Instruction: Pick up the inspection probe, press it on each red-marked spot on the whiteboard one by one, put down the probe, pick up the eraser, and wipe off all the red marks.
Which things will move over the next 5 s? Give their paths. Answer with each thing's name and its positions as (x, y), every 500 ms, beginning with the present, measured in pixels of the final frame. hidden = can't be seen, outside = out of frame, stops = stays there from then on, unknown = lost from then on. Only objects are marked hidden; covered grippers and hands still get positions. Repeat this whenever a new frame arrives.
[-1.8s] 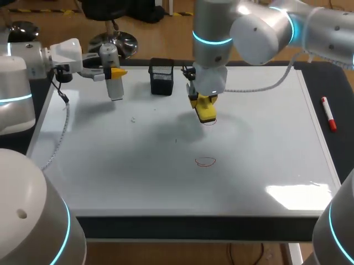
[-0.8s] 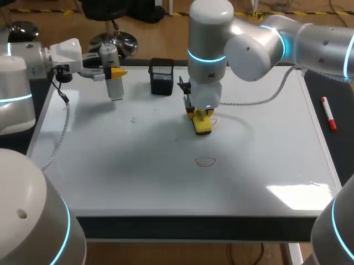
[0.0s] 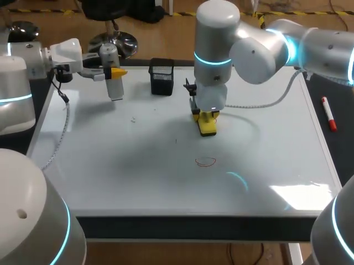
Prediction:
yellow whiteboard eraser: (206, 121) (214, 121) (220, 120) (226, 120) (234, 112) (244, 96) (254, 86) (265, 82) (269, 82) stops
gray cylindrical inspection probe: (112, 72) (112, 72) (112, 72) (112, 72) (112, 72) (112, 72) (112, 72) (112, 72) (112, 72) (112, 72) (126, 76)
robot's left gripper: (119, 63) (119, 63) (119, 63) (119, 63) (119, 63) (119, 63) (119, 63) (119, 63) (119, 63) (119, 63) (133, 67)
robot's right gripper: (206, 119) (214, 119) (221, 119) (227, 120) (233, 110) (243, 94) (254, 82) (265, 80) (269, 79) stops

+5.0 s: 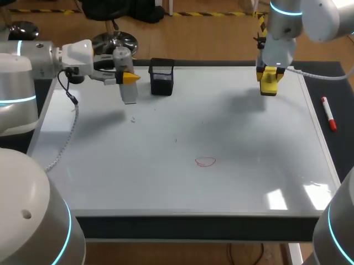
gray cylindrical inspection probe: (126, 76) (147, 84) (171, 93) (185, 107) (193, 120) (196, 128) (196, 129) (202, 133) (207, 137) stops
robot's left gripper: (133, 67) (155, 76) (180, 87) (195, 101) (204, 114) (207, 123) (206, 123) (212, 126) (218, 133) stops

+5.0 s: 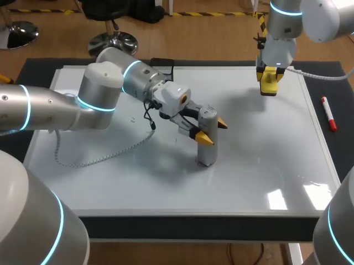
yellow whiteboard eraser: (269, 82) (269, 82) (269, 82) (269, 82) (269, 82) (269, 82) (269, 82) (269, 82) (269, 82) (266, 82) (248, 91)
gray cylindrical inspection probe: (207, 136) (208, 136) (210, 128) (194, 119) (175, 107) (160, 94) (149, 81) (144, 78) stops
robot's left gripper: (218, 132) (218, 132) (220, 124) (205, 115) (184, 101) (169, 87) (157, 74) (152, 70) stops
robot's right gripper: (269, 79) (269, 79) (269, 79) (269, 79) (269, 79) (269, 79) (269, 79) (269, 79) (269, 79) (269, 79) (248, 87)

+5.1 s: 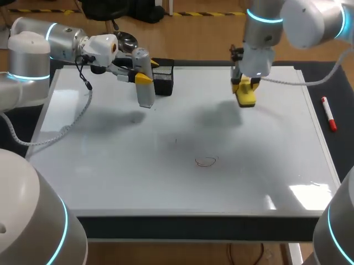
yellow whiteboard eraser: (245, 93) (227, 106) (212, 120) (203, 135) (201, 141) (198, 147) (198, 150) (198, 157) (196, 161) (199, 162) (206, 163)
robot's right gripper: (244, 90) (225, 106) (209, 118) (200, 132) (196, 142) (194, 145) (195, 145) (195, 153) (193, 157) (197, 158) (204, 159)

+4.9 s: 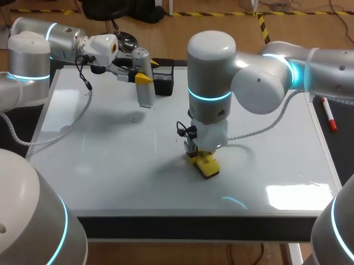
yellow whiteboard eraser: (205, 163) (211, 164) (218, 165) (225, 166) (228, 162) (221, 154) (209, 156) (203, 163) (196, 169) (203, 170) (211, 171)
robot's right gripper: (203, 159) (209, 160) (216, 161) (224, 162) (226, 160) (222, 146) (202, 152) (194, 163) (194, 165) (198, 165) (208, 167)

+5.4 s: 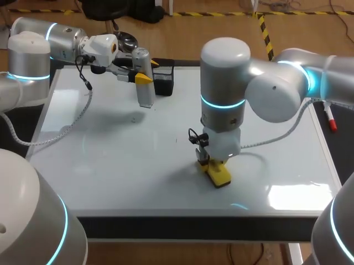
yellow whiteboard eraser: (216, 171) (222, 162) (229, 152) (237, 140) (247, 124) (250, 108) (238, 97) (226, 92) (220, 88) (215, 88) (213, 89)
robot's right gripper: (214, 167) (221, 166) (224, 154) (233, 135) (249, 119) (252, 105) (237, 92) (224, 90) (221, 85) (215, 84) (212, 87)

